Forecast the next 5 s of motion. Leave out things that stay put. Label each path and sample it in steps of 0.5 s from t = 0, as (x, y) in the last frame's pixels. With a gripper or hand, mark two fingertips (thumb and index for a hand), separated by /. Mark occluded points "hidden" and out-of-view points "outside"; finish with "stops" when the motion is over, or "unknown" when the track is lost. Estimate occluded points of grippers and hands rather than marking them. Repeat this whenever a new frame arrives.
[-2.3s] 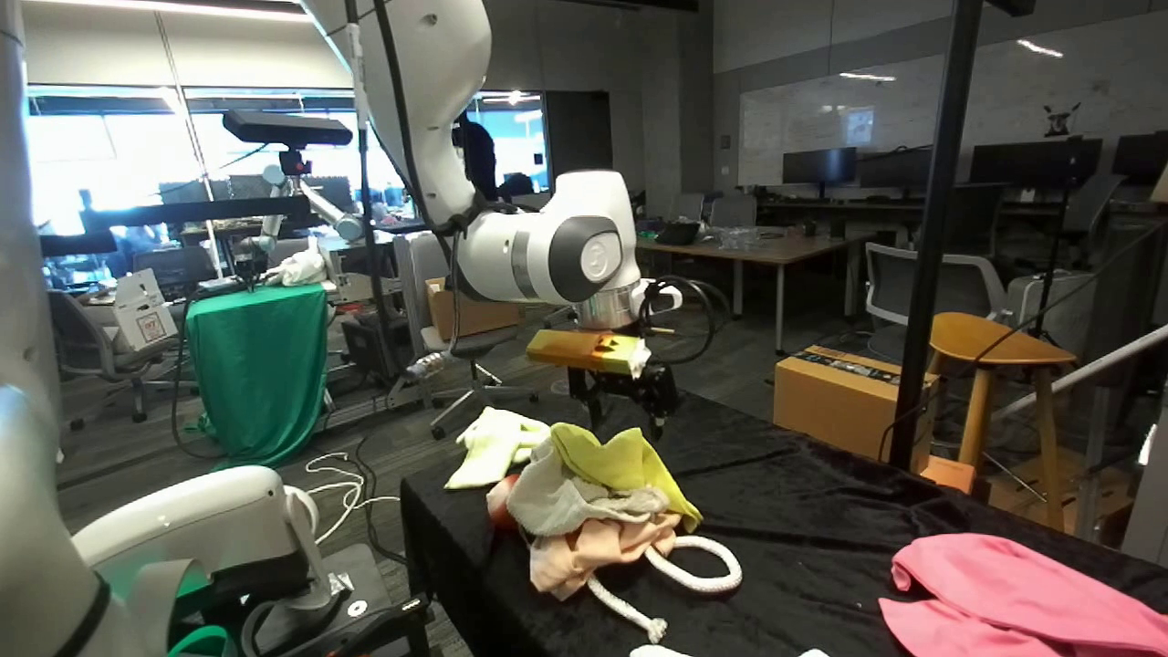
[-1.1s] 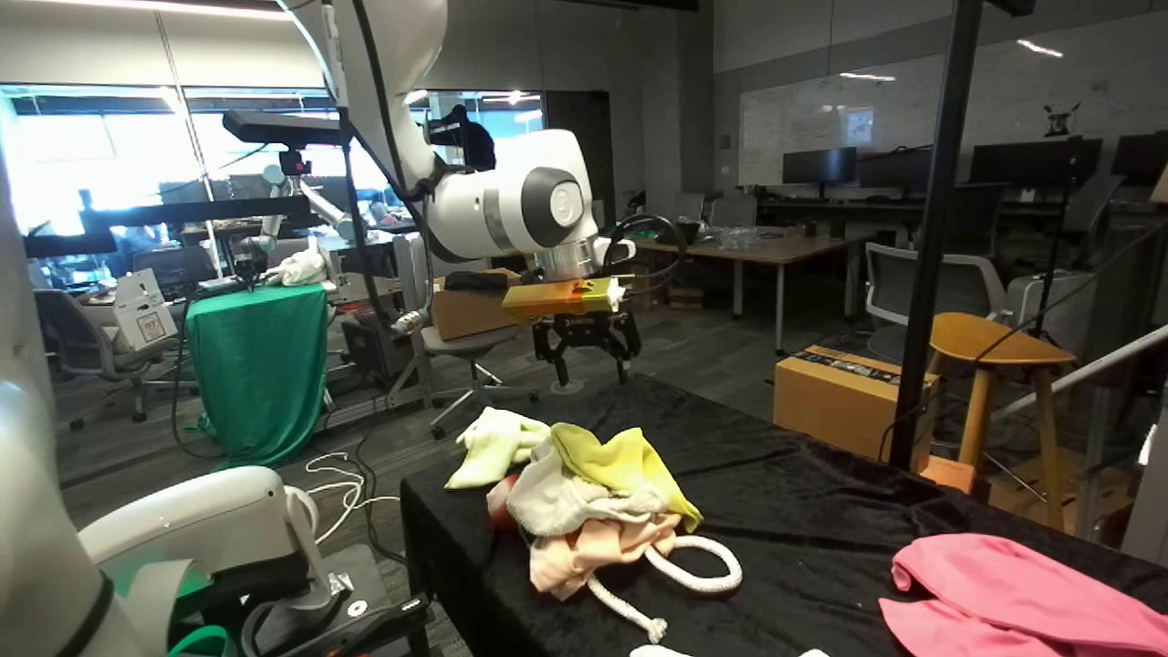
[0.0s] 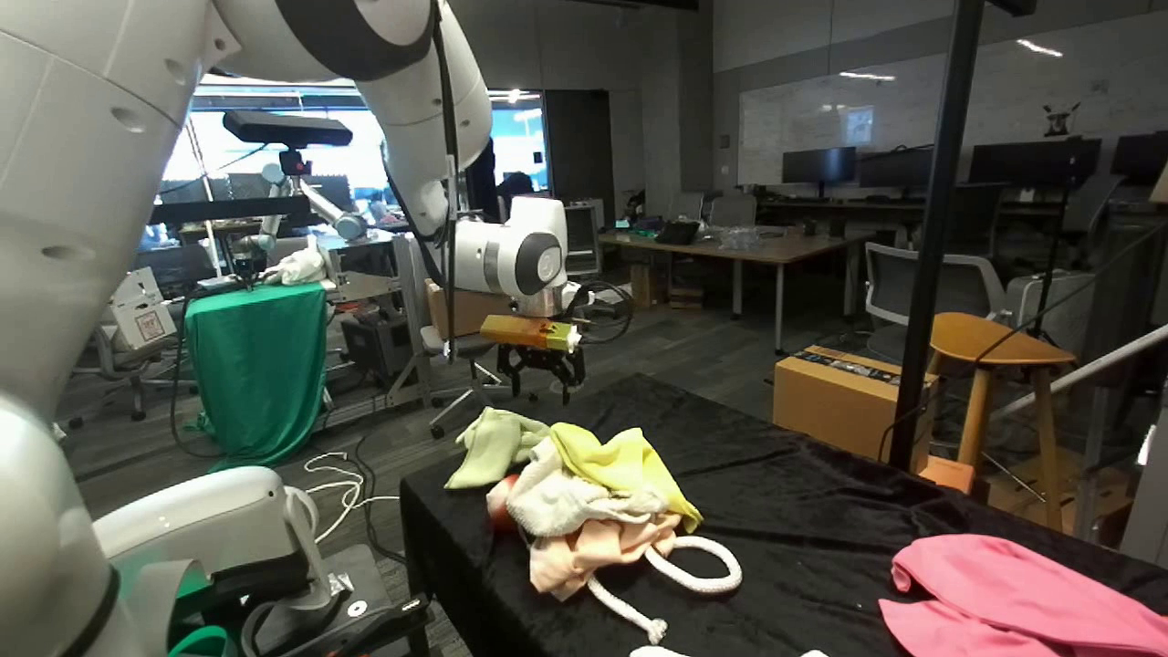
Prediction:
pale green cloth: (498, 447) (498, 447) (498, 447) (498, 449) (498, 451) (500, 447) (512, 420) (558, 402) (609, 406) (625, 431) (648, 452)
gripper: (565, 400)/(519, 394) (547, 415)/(504, 400) (536, 434)/(495, 416) (523, 451)/(483, 432) (513, 453)/(485, 439) (502, 444)/(496, 441) (511, 414)/(505, 412) (555, 391)/(549, 389) (614, 393)/(609, 390) (615, 432)/(609, 428) (639, 458)/(634, 454)

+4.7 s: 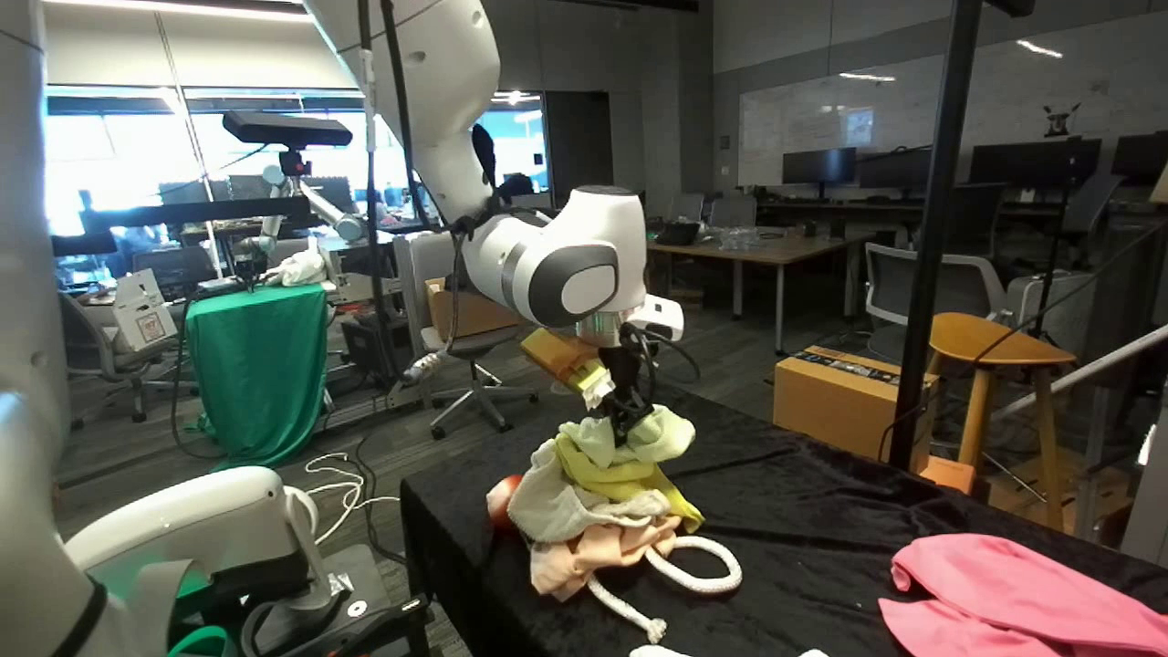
pale green cloth: (626, 442) (658, 457) stops
gripper: (619, 442)/(614, 438) (650, 464)/(645, 460) (655, 470)/(643, 461) (664, 460)/(632, 435) (703, 442)/(668, 409) (825, 451)/(782, 413) (956, 493)/(899, 446) (1012, 557)/(938, 505) (1128, 582)/(1010, 550) (1122, 559)/(1003, 547) (1162, 580)/(1041, 581)

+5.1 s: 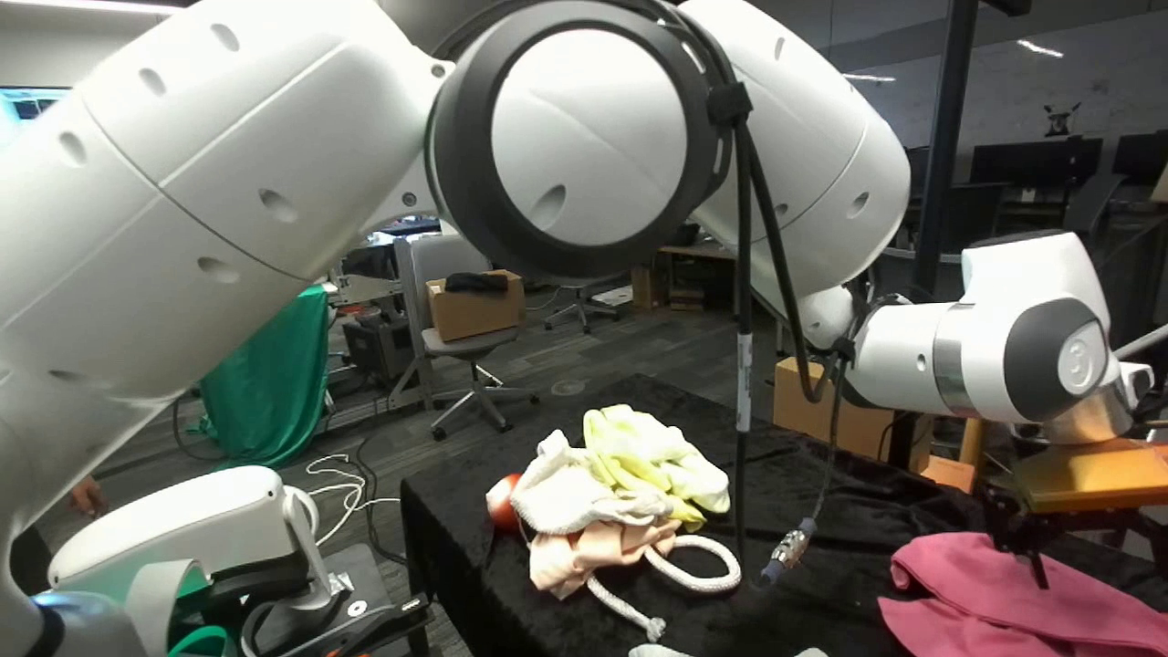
pink cloth: (1018, 604) (1018, 604) (1018, 604) (1018, 604) (1018, 604) (1020, 601) (1017, 589) (988, 548) (872, 482) (736, 454) (688, 465)
human hand: (100, 498)/(93, 516) (73, 525)/(65, 541) (71, 527)/(64, 542) (75, 527)/(68, 544) outside outside (91, 522)/(82, 540) (88, 524)/(79, 542) (94, 519)/(85, 539) (105, 508)/(96, 528) (106, 505)/(99, 526)
gripper: outside/(1049, 585) outside/(1081, 610) outside/(1084, 642) (1165, 635)/(1070, 649) (1133, 638)/(1082, 643) (1113, 634)/(1103, 635) (1098, 594)/(1086, 595) (1042, 520)/(1030, 520) (900, 444)/(890, 443) (727, 410)/(719, 410) (650, 416)/(644, 415)

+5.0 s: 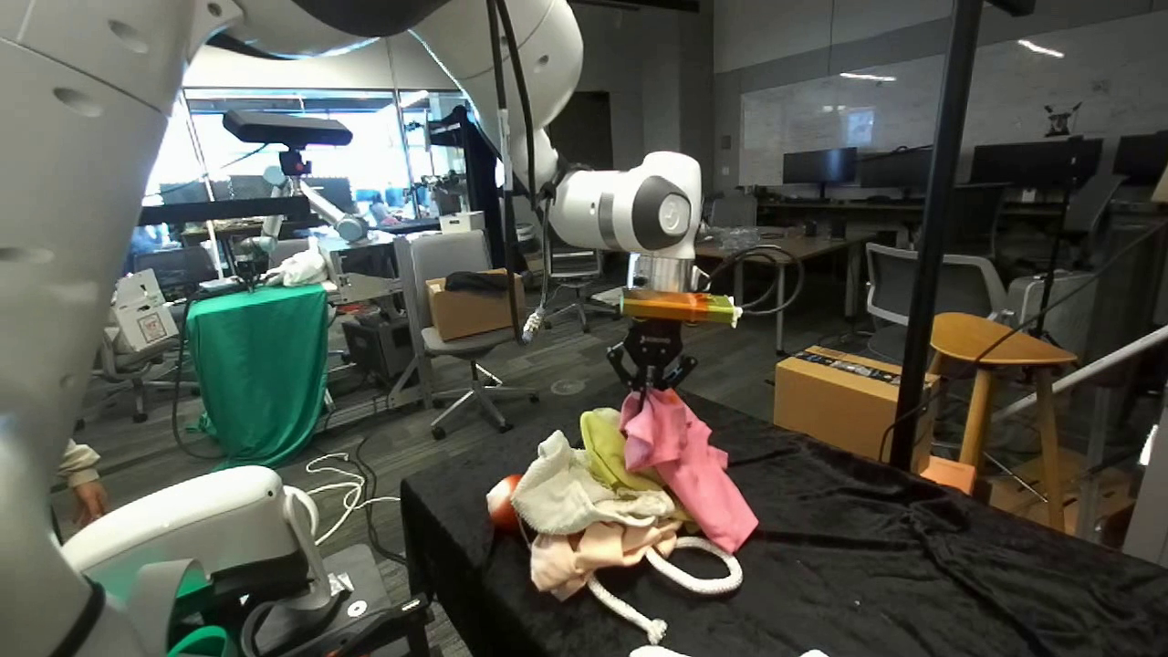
human hand: (106, 505)/(99, 526) (106, 507)/(99, 527) (107, 509)/(100, 529) (100, 515)/(93, 535) (105, 515)/(98, 533) (74, 525)/(66, 541) (90, 503)/(85, 520) outside outside outside outside
gripper: (650, 416)/(644, 415) (652, 428)/(630, 426) (670, 419)/(615, 412) (681, 406)/(620, 397) (698, 442)/(637, 419) (703, 491)/(650, 452) (679, 573)/(641, 515) (676, 633)/(654, 563) (674, 642)/(663, 573) (698, 641)/(687, 569) outside/(728, 608)

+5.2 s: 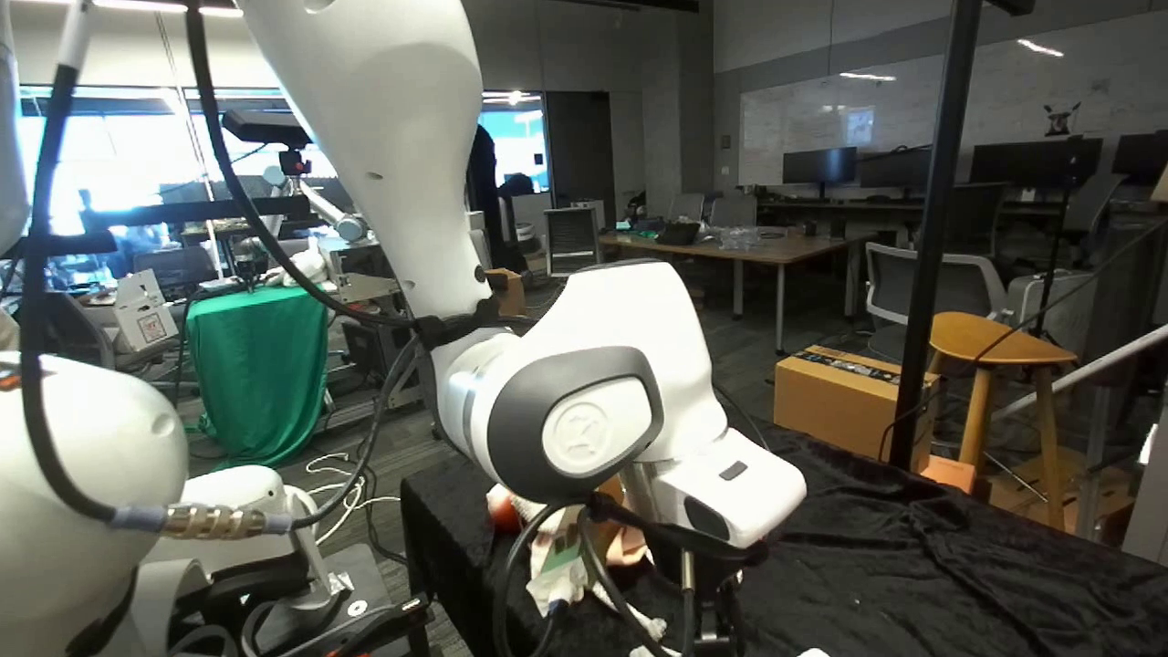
white towel: (730, 655) (730, 655) (730, 655) (730, 655) (730, 655) (730, 655) (730, 655) (730, 655) (762, 637) (770, 580) (728, 501)
gripper: outside/(733, 634) outside outside/(727, 623) outside outside outside outside outside (798, 644)/(789, 635) (792, 522)/(784, 515) (727, 377)/(721, 374)

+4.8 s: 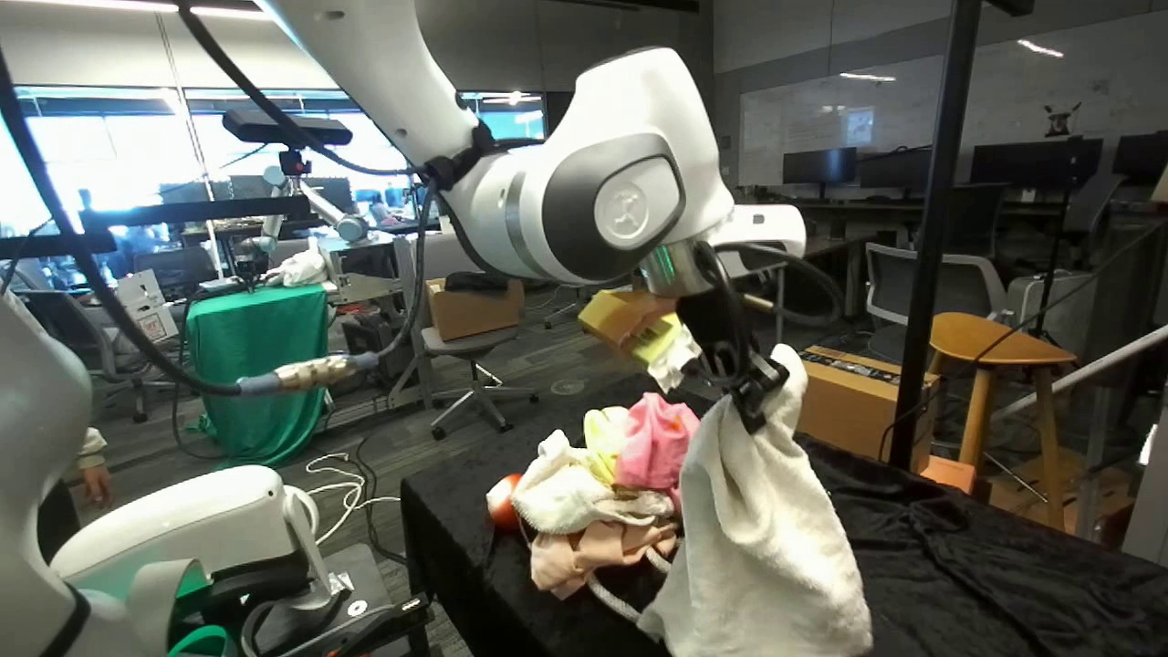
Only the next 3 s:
white towel: (759, 535) (682, 449) (694, 477) (708, 503) (721, 522) (728, 533) (728, 533)
gripper: (757, 427)/(750, 423) (692, 339)/(686, 338) (690, 355)/(683, 353) (712, 369)/(676, 360) (673, 354)/(629, 339) (578, 311)/(537, 296) (510, 302)/(467, 290)

